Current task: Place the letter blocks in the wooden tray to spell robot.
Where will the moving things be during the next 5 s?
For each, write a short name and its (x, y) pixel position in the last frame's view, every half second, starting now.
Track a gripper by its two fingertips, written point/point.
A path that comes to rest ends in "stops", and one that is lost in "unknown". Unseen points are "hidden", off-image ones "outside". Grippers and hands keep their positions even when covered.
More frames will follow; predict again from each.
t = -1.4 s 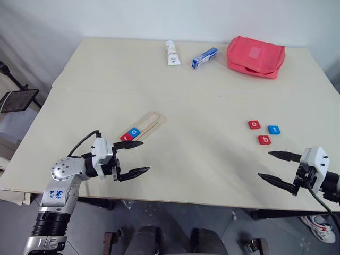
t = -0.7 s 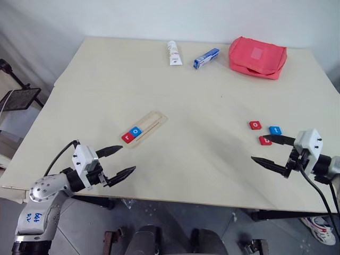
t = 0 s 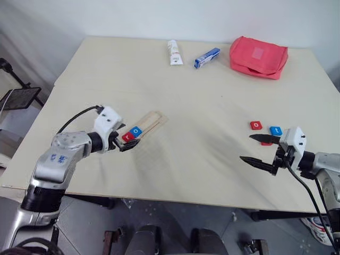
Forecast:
wooden tray: (144, 129) (144, 128) (143, 128) (141, 127) (141, 127) (149, 127) (169, 131) (191, 139) (205, 152) (212, 159) (214, 159)
red r block: (127, 138) (126, 136) (125, 135) (123, 134) (122, 133) (131, 133) (149, 134) (168, 139) (182, 149) (190, 153) (193, 152)
blue o block: (135, 132) (134, 131) (133, 129) (131, 129) (131, 129) (139, 130) (159, 132) (180, 138) (194, 149) (201, 154) (203, 154)
left gripper: (126, 125)/(141, 139) (125, 125)/(140, 140) (125, 126)/(139, 141) (123, 127)/(138, 141) (122, 127)/(136, 140) (130, 126)/(143, 140) (150, 128)/(159, 143) (171, 132)/(177, 150) (185, 142)/(190, 160) (194, 147)/(197, 166) (190, 141)/(195, 160)
right gripper: (249, 136)/(240, 156) (248, 136)/(239, 157) (248, 137)/(239, 157) (248, 137)/(239, 158) (249, 138)/(240, 158) (251, 140)/(242, 160) (255, 144)/(247, 165) (259, 150)/(253, 172) (272, 158)/(264, 181) (277, 160)/(267, 183) (278, 156)/(266, 177)

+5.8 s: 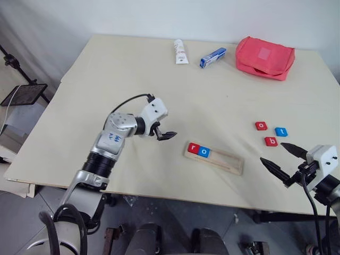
red b block: (270, 141) (267, 140) (266, 139) (266, 139) (266, 139) (266, 139) (268, 142) (269, 157) (264, 163) stops
left gripper: (165, 114)/(177, 133) (171, 127)/(174, 150) (175, 136)/(171, 163) (173, 139)/(171, 165) (172, 140)/(171, 167) (172, 138)/(172, 164) (171, 138)/(171, 164) (170, 142)/(169, 168) (171, 143)/(170, 168) (172, 140)/(172, 166) (172, 140)/(172, 166)
right gripper: (280, 143)/(260, 158) (283, 146)/(261, 159) (286, 148)/(263, 157) (289, 145)/(265, 152) (289, 142)/(266, 146) (275, 136)/(254, 140) (274, 139)/(261, 141) (274, 155)/(262, 156) (272, 160)/(254, 159) (271, 159)/(254, 170) (266, 154)/(259, 175)

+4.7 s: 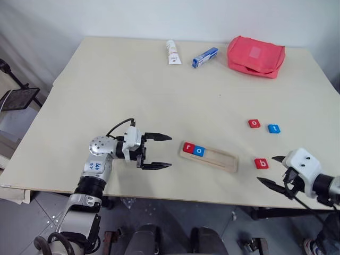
red b block: (262, 164) (263, 165) (264, 165) (255, 161) (230, 155) (214, 152) (212, 155) stops
right gripper: (271, 158)/(257, 177) (262, 151)/(260, 174) (262, 157)/(261, 172) (254, 155)/(252, 166) (229, 149)/(227, 160) (213, 144)/(210, 157) (214, 142)/(208, 162) (229, 138)/(221, 159) (282, 135)/(263, 149) (292, 141)/(272, 152) (293, 138)/(272, 149)

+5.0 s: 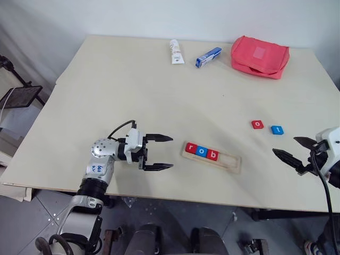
red o block: (256, 124) (256, 124) (255, 123) (254, 123) (259, 127) (266, 145) (266, 157) (265, 158) (265, 158) (265, 158) (263, 154)
right gripper: (293, 138)/(272, 149) (278, 125)/(258, 133) (268, 120)/(249, 125) (263, 121)/(248, 124) (266, 127)/(253, 130) (273, 146)/(259, 147) (277, 157)/(260, 158) (278, 159)/(256, 163) (279, 155)/(263, 170) (273, 152)/(264, 167) (268, 150)/(263, 161)

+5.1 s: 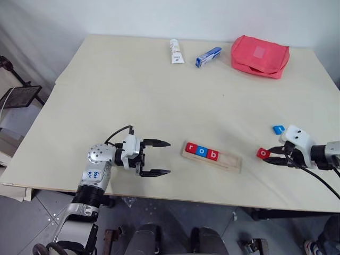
red o block: (263, 154) (241, 148) (226, 156) (223, 158) stops
right gripper: (267, 150)/(262, 159) (245, 142)/(242, 154) (229, 151)/(227, 162) (225, 152)/(224, 164) (226, 151)/(224, 166) (227, 148)/(224, 169) (243, 145)/(236, 165) (285, 136)/(266, 146) (290, 125)/(269, 134) (284, 125)/(268, 129) (285, 128)/(272, 130)

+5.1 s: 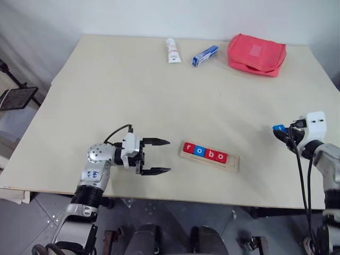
blue t block: (279, 129) (266, 155) (265, 164) (264, 167) (264, 167) (264, 167) (259, 162) (244, 156) (234, 159) (238, 161) (232, 161)
right gripper: (286, 128)/(273, 131) (273, 155)/(259, 156) (273, 161)/(255, 167) (272, 162)/(252, 173) (268, 162)/(256, 173) (264, 161)/(261, 173) (258, 156)/(257, 169) (244, 150)/(242, 162) (234, 152)/(232, 164) (239, 155)/(237, 167) (232, 155)/(231, 168)

